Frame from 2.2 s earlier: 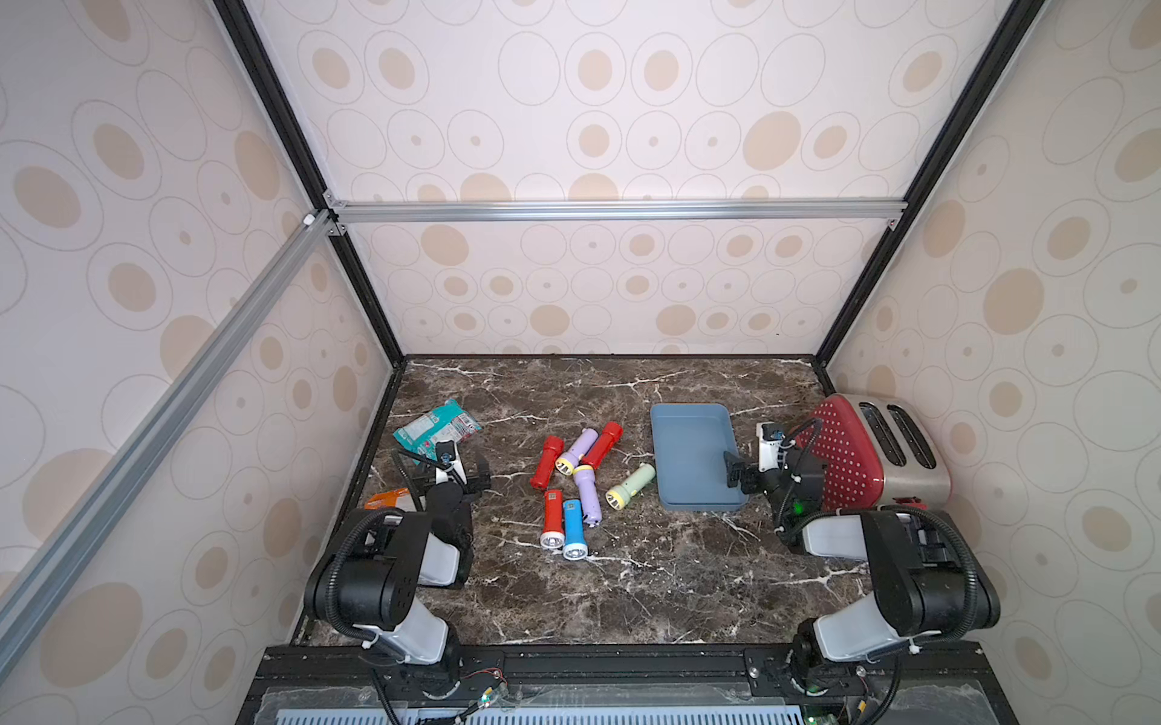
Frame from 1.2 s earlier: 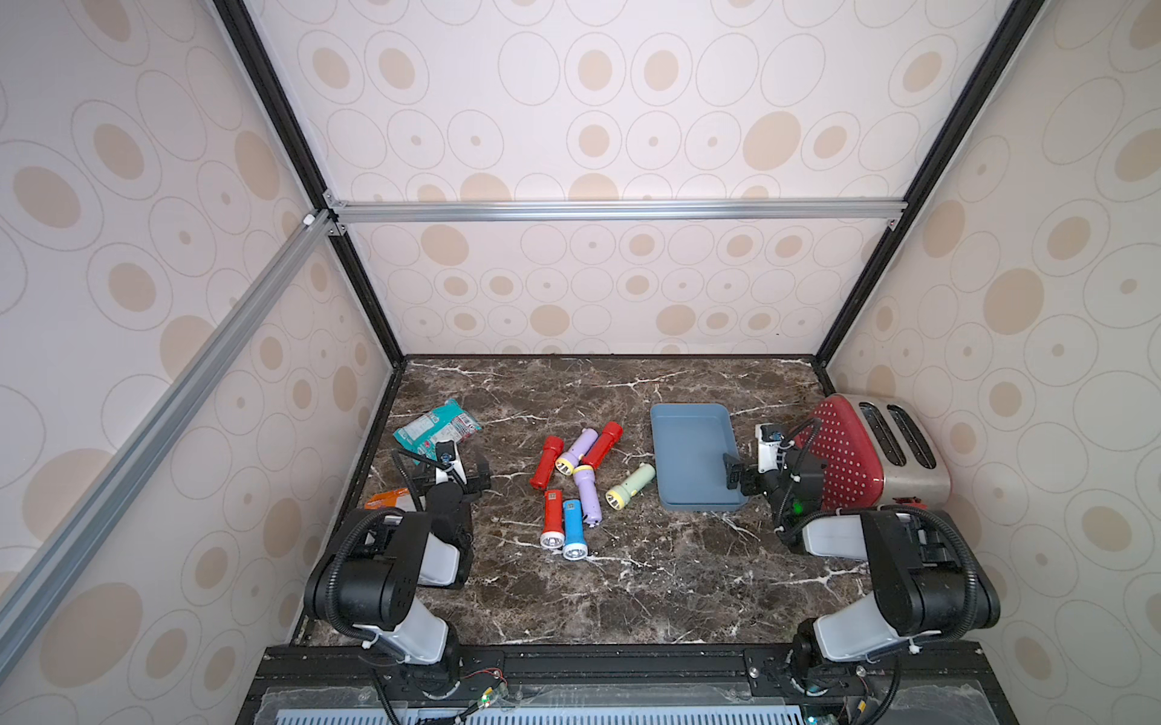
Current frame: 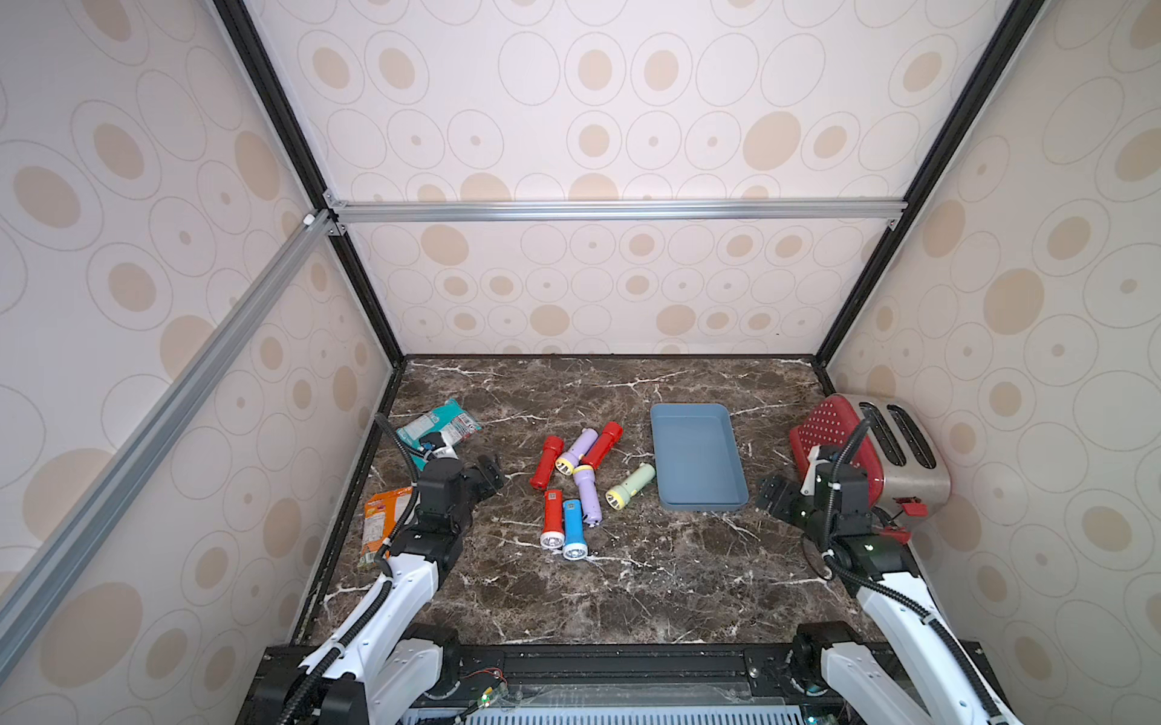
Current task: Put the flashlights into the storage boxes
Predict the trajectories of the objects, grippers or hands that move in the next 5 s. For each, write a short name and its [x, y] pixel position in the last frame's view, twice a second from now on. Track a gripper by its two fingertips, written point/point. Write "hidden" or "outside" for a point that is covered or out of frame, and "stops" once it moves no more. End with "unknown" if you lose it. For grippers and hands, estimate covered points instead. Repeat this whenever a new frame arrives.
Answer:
red flashlight with white head: [553, 518] [553, 518] [553, 518] [554, 510] [562, 495] [638, 452] [672, 440] [666, 439] stops
robot's left gripper: [469, 471]/[498, 454] [540, 516]/[562, 511] [544, 519]/[563, 514] [540, 514]/[554, 511] [558, 486]/[572, 482] [667, 432]/[681, 429] [663, 428]/[677, 425] [658, 428]/[673, 424] [654, 425]/[670, 422] [610, 411]/[638, 409] [510, 494]/[539, 492]
robot's right gripper: [760, 479]/[799, 496] [737, 522]/[773, 531] [740, 517]/[776, 526] [741, 517]/[778, 526] [744, 516]/[781, 526] [750, 515]/[787, 526] [751, 515]/[787, 527] [750, 517]/[787, 528] [750, 517]/[787, 528] [749, 515]/[793, 530] [741, 513]/[788, 527]

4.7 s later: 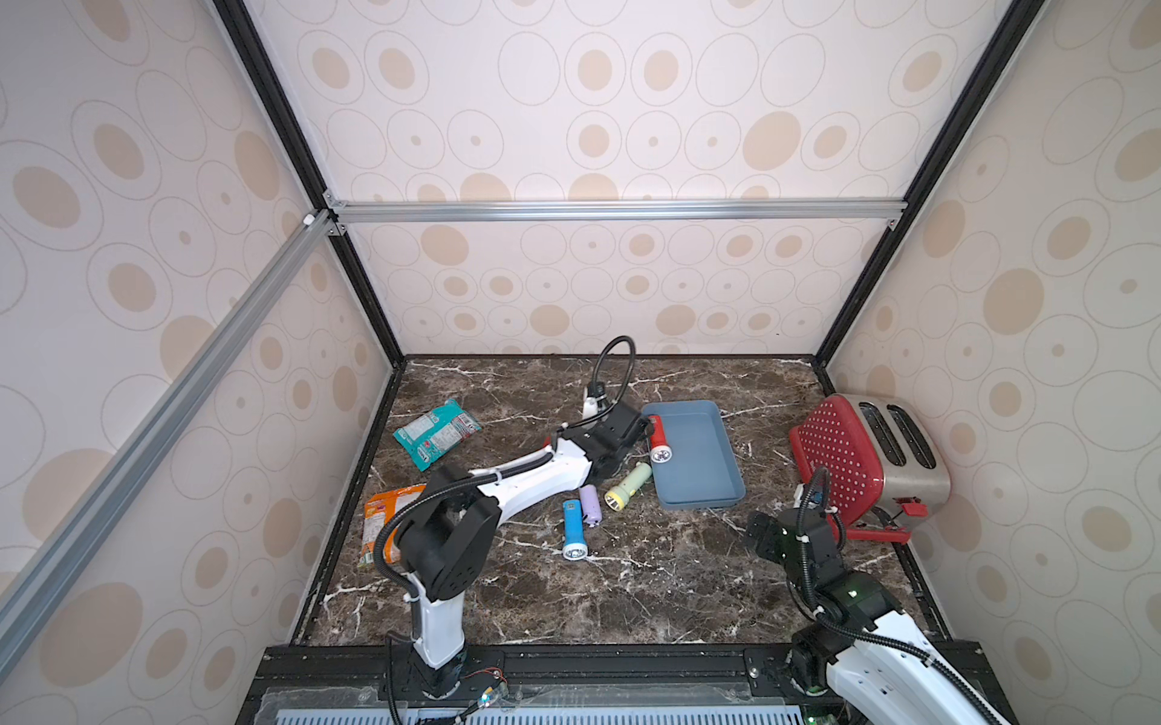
purple flashlight: [588, 495] [588, 495] [588, 495] [588, 495] [588, 496] [589, 497] [595, 493] [612, 470] [648, 447] [679, 432] [682, 432]
robot's left gripper: [570, 433]/[599, 431] [506, 499]/[536, 496] [488, 512]/[520, 508] [481, 518]/[526, 510] [481, 516]/[526, 506] [484, 518]/[529, 511] [483, 519]/[528, 511] [479, 520]/[525, 511] [484, 521]/[529, 514] [488, 515]/[533, 507] [492, 512]/[537, 505]
robot's right gripper: [752, 515]/[798, 531] [720, 499]/[766, 511] [637, 498]/[677, 504] [592, 507]/[614, 503] [576, 500]/[597, 495] [575, 495]/[593, 490] [580, 495]/[595, 491] [594, 461]/[609, 457] [639, 444]/[654, 441] [677, 418]/[691, 418] [671, 431]/[684, 430]

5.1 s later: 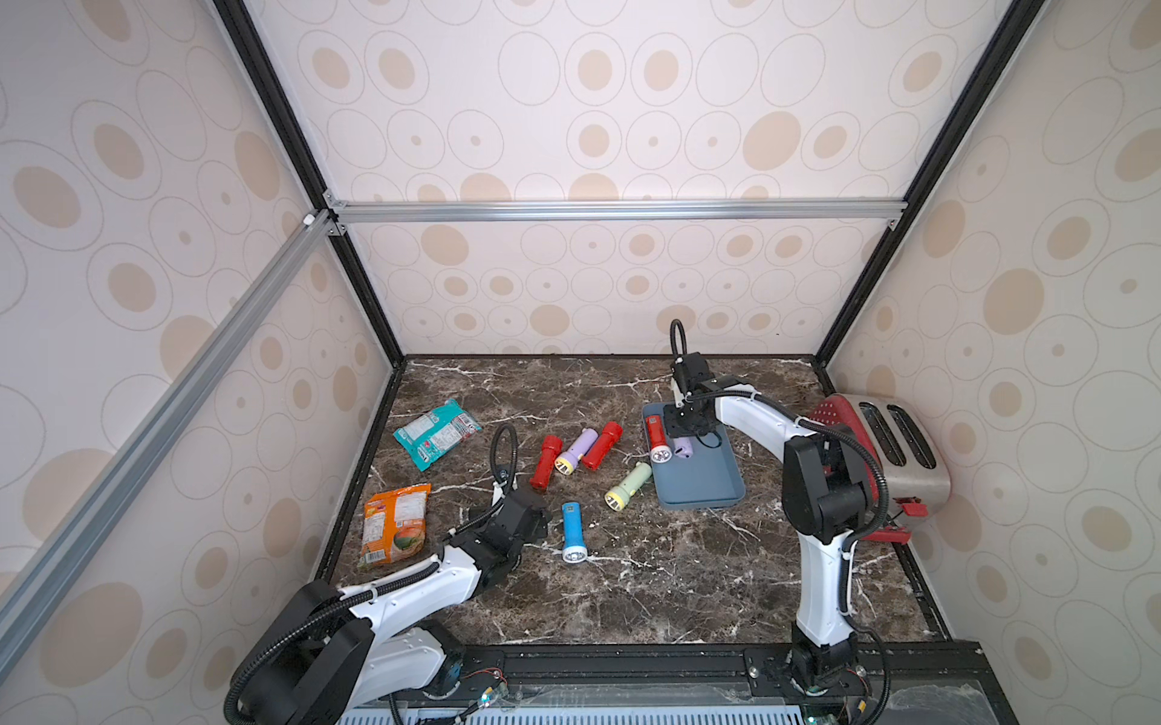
all-red flashlight: [600, 446] [600, 446] [600, 446] [600, 446] [600, 446] [600, 446] [600, 446] [600, 446] [607, 447] [617, 450] [623, 451]
robot's left gripper: [492, 511]/[537, 505] [492, 511]/[537, 505] [493, 519]/[538, 515] [494, 518]/[538, 514] [517, 491]/[560, 482] [541, 502]/[582, 489] [577, 451]/[607, 451] [605, 440]/[625, 443] [597, 444]/[619, 448] [608, 455]/[623, 458] [613, 457]/[627, 458]
robot's right gripper: [669, 430]/[683, 429] [674, 430]/[687, 429] [662, 435]/[679, 436] [662, 432]/[683, 433] [676, 476]/[702, 477] [706, 508]/[734, 506] [708, 511]/[736, 510] [708, 507]/[736, 506] [708, 509]/[736, 507] [709, 508]/[737, 507] [711, 482]/[742, 488]

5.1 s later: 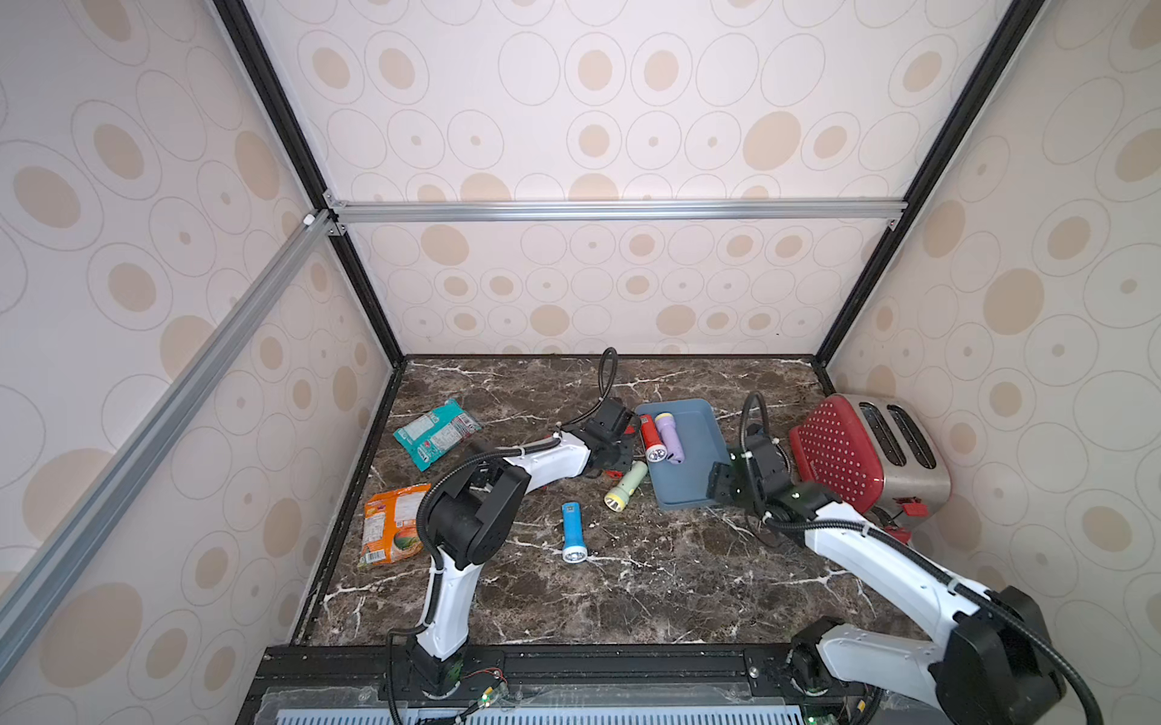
all-red flashlight: [624, 451] [649, 418] [673, 426] [696, 417] [700, 426] hidden [704, 428] stops
robot's left gripper: [615, 455]/[629, 456] [643, 425]/[656, 422] [677, 434]/[687, 427] [690, 421]/[701, 414] [688, 431]/[699, 425] [682, 433]/[694, 426] [665, 431]/[683, 423] [519, 451]/[542, 440] [477, 513]/[503, 505] stops
robot's right gripper: [712, 474]/[743, 482] [730, 464]/[760, 476] [723, 478]/[752, 488] [733, 469]/[763, 481] [735, 468]/[766, 479] [736, 467]/[766, 479] [736, 467]/[767, 479] [703, 463]/[732, 470] [641, 484]/[669, 494] [623, 486]/[647, 501] [617, 489]/[640, 506]

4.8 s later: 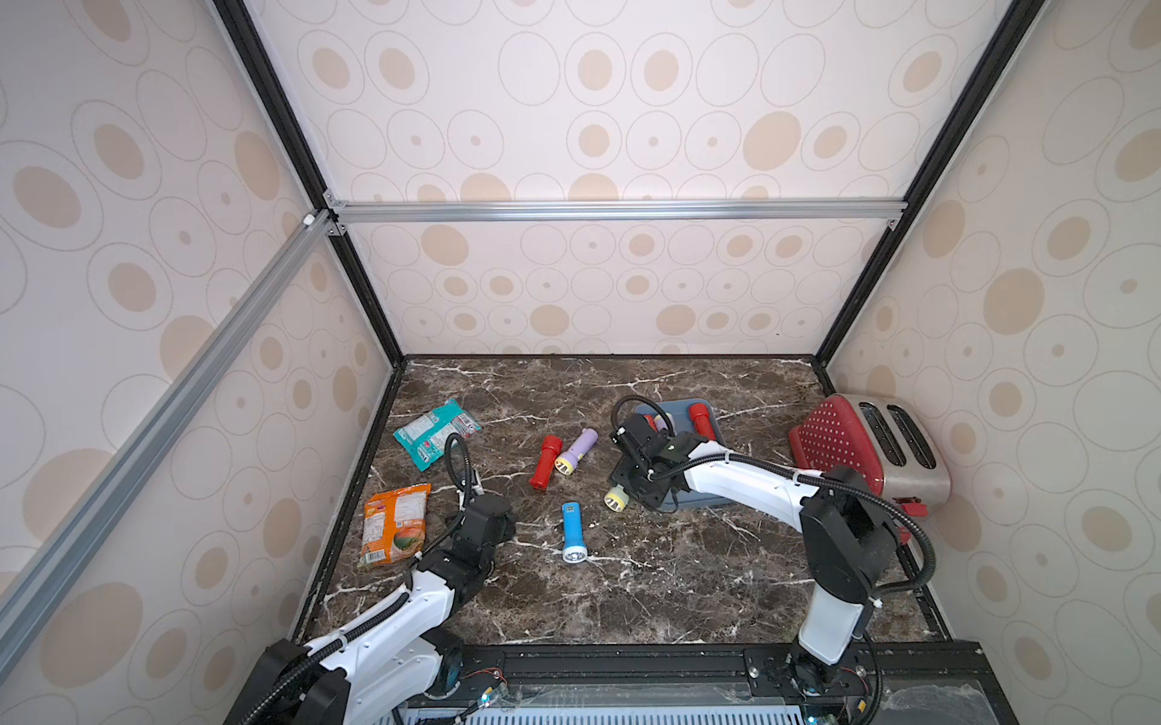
pale green flashlight: [626, 486] [626, 488] [630, 489] [633, 489] [628, 486] [648, 447] [669, 428] [684, 432] stops
robot's right gripper: [616, 480]/[638, 496] [611, 495]/[635, 512] [611, 499]/[634, 514] [617, 501]/[637, 512] [611, 499]/[630, 506] [609, 476]/[628, 477] [670, 444]/[690, 445] [684, 453]/[703, 449] [683, 445]/[701, 441] [682, 447]/[706, 440] [683, 461]/[712, 458]

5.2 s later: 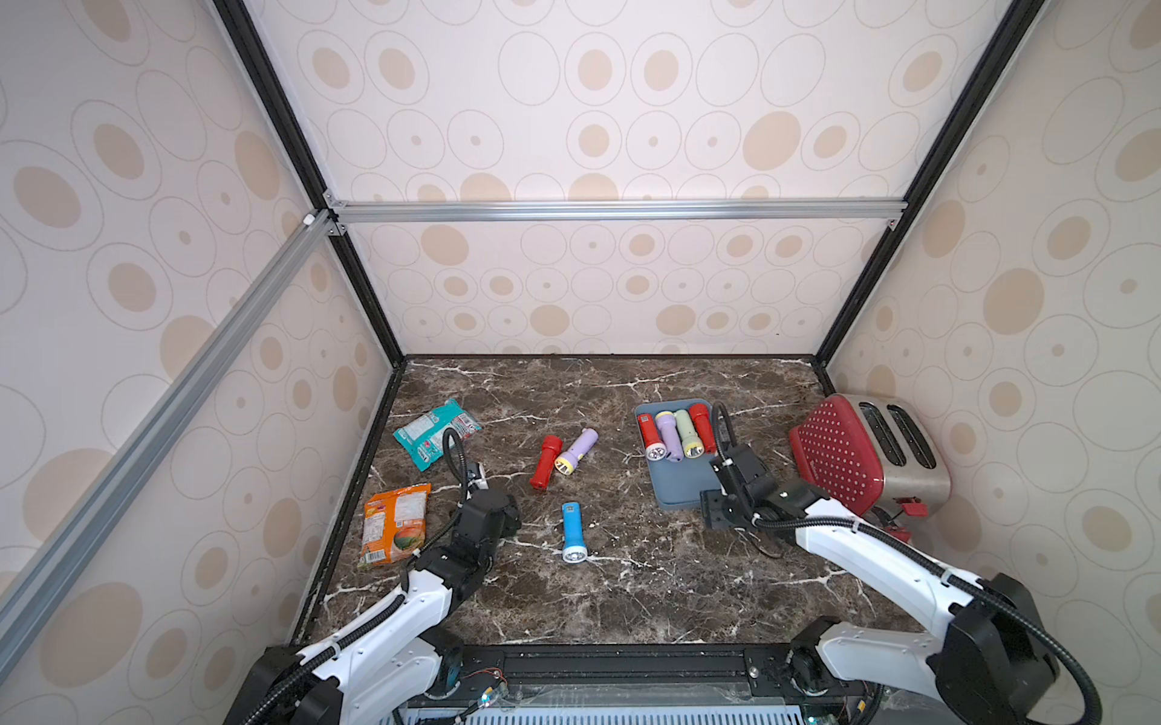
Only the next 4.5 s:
robot's left gripper: [476, 504]/[510, 494] [474, 495]/[515, 477] [546, 520]/[574, 508] [583, 512]/[612, 506] [568, 519]/[598, 514] [570, 527]/[590, 525] [611, 485]/[627, 482] [669, 464]/[684, 461] stops
robot's right gripper: [705, 506]/[736, 503] [730, 528]/[761, 529] [732, 524]/[764, 527] [731, 519]/[763, 522] stops

